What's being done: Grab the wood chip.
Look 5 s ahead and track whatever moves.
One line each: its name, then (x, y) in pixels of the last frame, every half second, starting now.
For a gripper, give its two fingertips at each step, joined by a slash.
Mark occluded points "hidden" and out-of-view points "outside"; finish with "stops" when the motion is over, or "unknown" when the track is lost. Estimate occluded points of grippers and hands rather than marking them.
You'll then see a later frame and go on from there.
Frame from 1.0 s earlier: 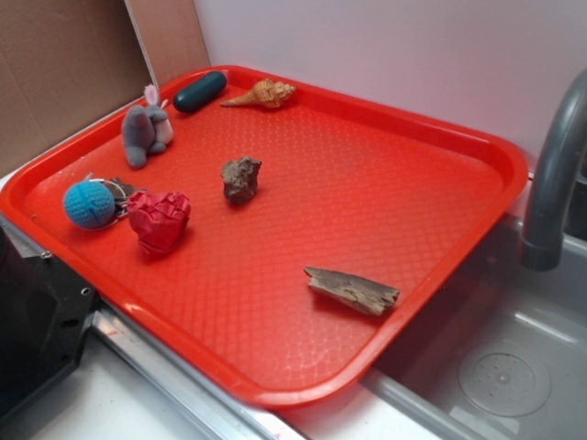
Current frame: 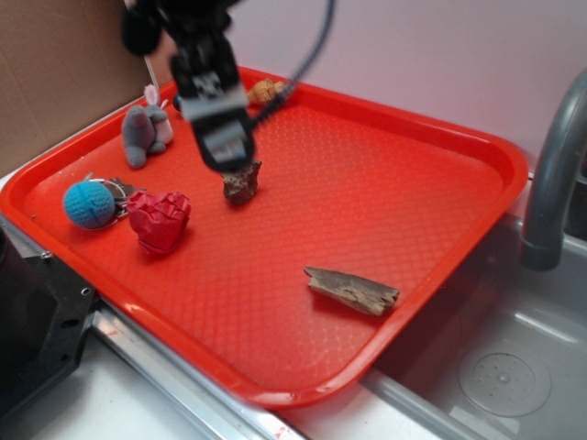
wood chip: (353, 291) (353, 291) (353, 291) (346, 302) (346, 302) (346, 302) (346, 302) (346, 301) (348, 299) (257, 303) (115, 215)
robot's right gripper: (217, 87)/(228, 141) (311, 199)/(281, 267) (328, 285)/(291, 359) (253, 345)/(212, 435) (195, 309)/(156, 404) (196, 308)/(156, 404) (256, 249)/(230, 320) (328, 278)/(299, 347) (376, 281)/(353, 340) (350, 291)/(338, 329) (142, 206)/(145, 228)

